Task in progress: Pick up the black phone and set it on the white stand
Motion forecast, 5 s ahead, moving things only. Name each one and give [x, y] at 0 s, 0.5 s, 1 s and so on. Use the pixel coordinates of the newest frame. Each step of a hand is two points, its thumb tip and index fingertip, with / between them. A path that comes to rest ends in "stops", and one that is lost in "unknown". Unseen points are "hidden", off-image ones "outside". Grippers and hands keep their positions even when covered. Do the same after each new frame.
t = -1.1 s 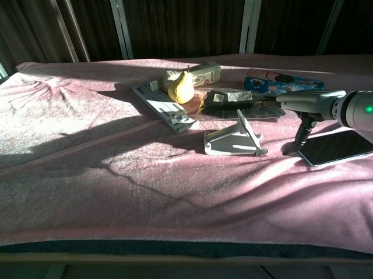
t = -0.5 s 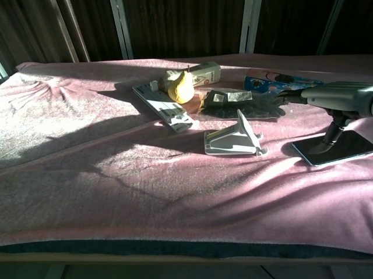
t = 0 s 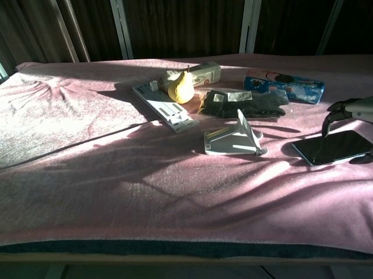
black phone: [333, 147] [333, 147] [333, 147] [333, 147] [332, 148] [331, 145] [325, 152] [316, 124] [286, 83] [245, 94] [241, 108]
five-fingered robot hand: [350, 162]/[323, 137] [348, 163]/[321, 136] [343, 162]/[316, 135] [340, 162]/[314, 137] [339, 162]/[313, 138] [342, 160]/[313, 133] [336, 167]/[309, 139] [324, 141]/[303, 112] [287, 96]/[280, 74] [240, 102]/[242, 81] [237, 114]/[238, 96]

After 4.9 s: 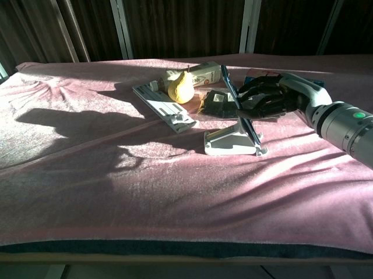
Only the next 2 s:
black phone: [241, 106] [241, 114] [242, 115] [242, 117] [242, 118]
five-fingered robot hand: [237, 113]/[238, 93] [238, 119]/[238, 107] [239, 121]/[239, 108] [240, 126]/[241, 113] [255, 130]/[257, 92]

